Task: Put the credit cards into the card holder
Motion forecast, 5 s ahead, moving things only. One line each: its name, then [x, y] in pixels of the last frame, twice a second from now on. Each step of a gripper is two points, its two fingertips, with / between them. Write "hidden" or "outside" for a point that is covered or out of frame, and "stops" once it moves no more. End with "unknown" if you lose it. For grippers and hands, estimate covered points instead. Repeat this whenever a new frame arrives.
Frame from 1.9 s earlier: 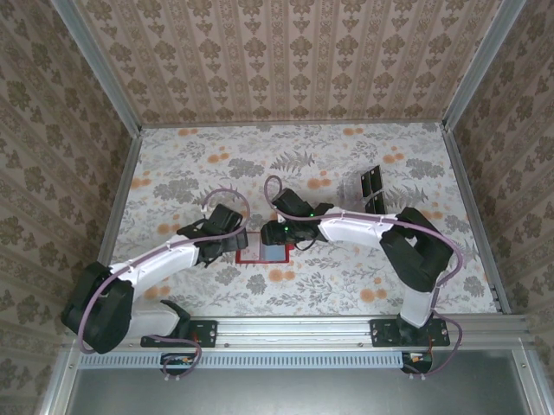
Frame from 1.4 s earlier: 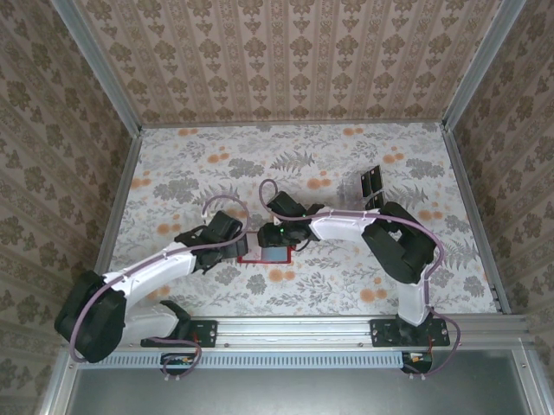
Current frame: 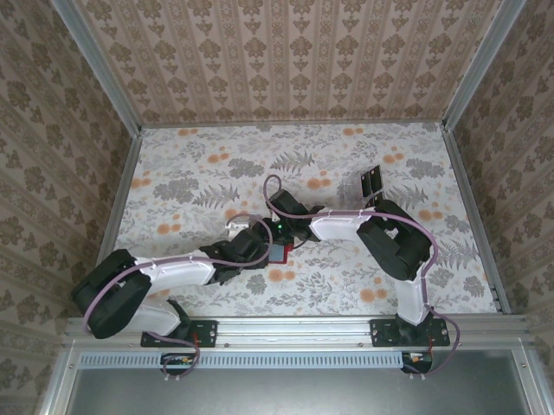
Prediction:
robot's left gripper: [231, 251]/[260, 251] [230, 250]/[260, 250] [230, 250]/[260, 249] [230, 250]/[260, 249] [230, 250]/[260, 249] [230, 251]/[260, 249] [230, 250]/[260, 249] [208, 241]/[238, 235] [195, 250]/[224, 241] [193, 247]/[223, 239] [196, 242]/[226, 235]
robot's right gripper: [254, 237]/[266, 239] [264, 230]/[277, 232] [266, 234]/[278, 236] [270, 235]/[282, 238] [271, 233]/[284, 236] [271, 236]/[284, 238] [265, 232]/[278, 234] [248, 231]/[262, 233] [238, 234]/[252, 235] [244, 236]/[258, 236] [258, 265]/[270, 264]

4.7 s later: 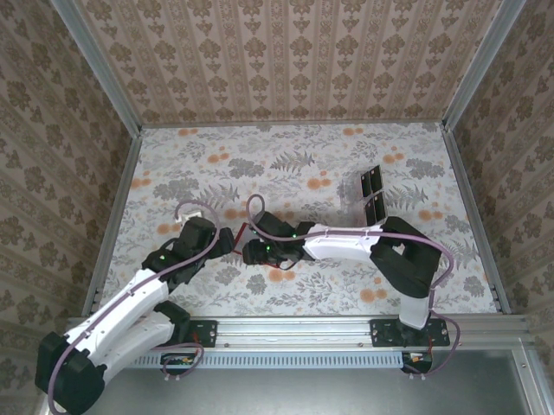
pale pink credit card: hidden hidden hidden [357, 215] [357, 215] [357, 215] [357, 215] [339, 221] [308, 230] [281, 239] [274, 243]
robot's left gripper: [195, 243]/[225, 235] [197, 242]/[227, 234] [199, 242]/[229, 235] [202, 244]/[232, 237] [210, 238]/[240, 232] [211, 238]/[241, 232] [213, 238]/[242, 232] [214, 238]/[244, 233] [211, 240]/[241, 234] [208, 241]/[239, 234] [206, 241]/[236, 234]
robot's right gripper: [248, 256]/[260, 255] [264, 260]/[276, 259] [283, 242]/[295, 241] [329, 184]/[343, 185] [338, 189]/[349, 188] [341, 188]/[346, 187] [344, 187]/[344, 187] [330, 175]/[331, 175] [281, 224]/[281, 224] [278, 231]/[278, 231] [270, 241]/[271, 240]

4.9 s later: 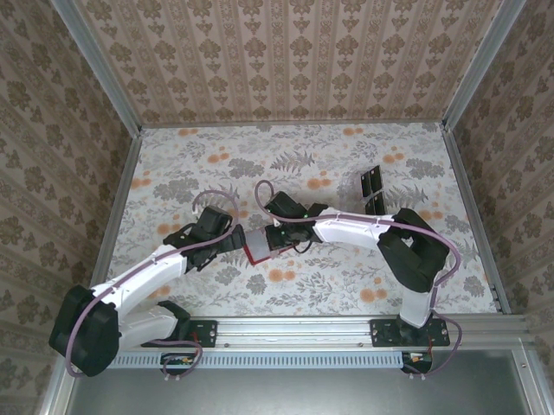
pale pink credit card: [275, 243] [269, 242] [276, 222] [268, 224] [266, 225] [263, 227] [262, 228] stops
robot's left gripper: [206, 241]/[236, 234] [208, 243]/[237, 236] [213, 246]/[243, 242] [212, 251]/[242, 247] [207, 255]/[238, 250] stops
robot's right gripper: [271, 240]/[272, 240] [262, 238]/[262, 238] [279, 217]/[279, 217] [270, 221]/[271, 221] [268, 226]/[268, 226] [267, 227]/[267, 227] [265, 228]/[265, 228] [267, 228]/[268, 228] [270, 226]/[270, 226] [268, 227]/[268, 227] [267, 230]/[267, 230]

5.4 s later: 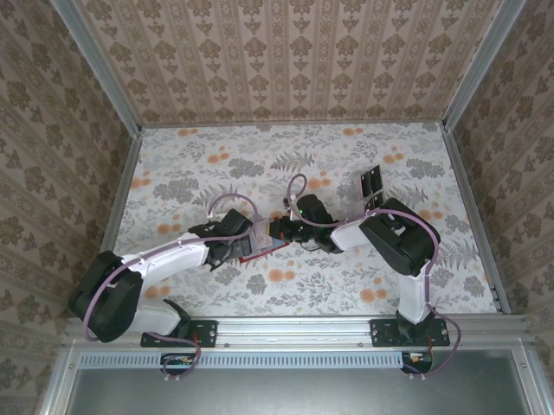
pale pink credit card: [263, 233] [263, 235] [263, 237] [262, 238] [261, 239] [261, 239] [259, 241] [254, 242] [252, 243] stops
robot's left gripper: [210, 249]/[241, 244] [207, 253]/[237, 249] [204, 254]/[234, 248] [204, 254]/[234, 248] [204, 254]/[234, 248] [200, 248]/[230, 241] [199, 249]/[229, 242] [201, 251]/[231, 246] [203, 251]/[233, 245] stops
robot's right gripper: [267, 231]/[268, 231] [266, 233]/[266, 233] [266, 237]/[267, 237] [264, 237]/[264, 237] [261, 236]/[261, 236] [260, 234]/[270, 236] [269, 227]/[271, 227] [265, 235]/[266, 235] [258, 240]/[260, 239] [255, 239]/[259, 238] [267, 246]/[274, 245]

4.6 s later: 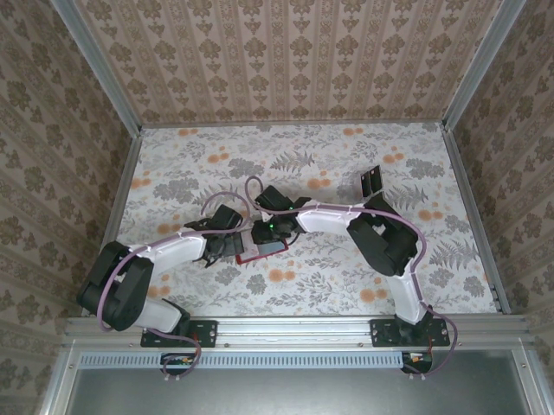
robot's left gripper: [203, 250]/[233, 245] [205, 246]/[235, 243] [206, 241]/[236, 237] [206, 247]/[236, 243] [207, 247]/[237, 244] [207, 248]/[237, 244] [207, 247]/[237, 244] [207, 247]/[237, 244] [207, 244]/[237, 240] [208, 244]/[238, 241] [213, 244]/[243, 242]
robot's right gripper: [256, 240]/[262, 239] [269, 245]/[276, 244] [268, 232]/[270, 232] [268, 242]/[269, 242] [265, 242]/[266, 242] [264, 241]/[264, 241] [261, 242]/[262, 242] [256, 243]/[257, 243] [267, 241]/[278, 241] [278, 249]/[288, 249] [279, 241]/[281, 241]

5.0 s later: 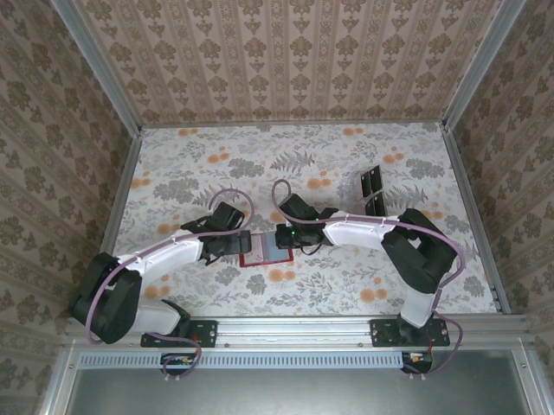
robot's left gripper: [213, 244]/[243, 242] [216, 246]/[246, 244] [223, 244]/[253, 241] [230, 240]/[259, 236] stops
robot's right gripper: [279, 241]/[281, 241] [274, 245]/[275, 245] [268, 245]/[269, 245] [268, 245]/[269, 245] [268, 243]/[277, 243] [278, 243]/[288, 244] [279, 251]/[288, 252] [283, 254]/[292, 255] stops

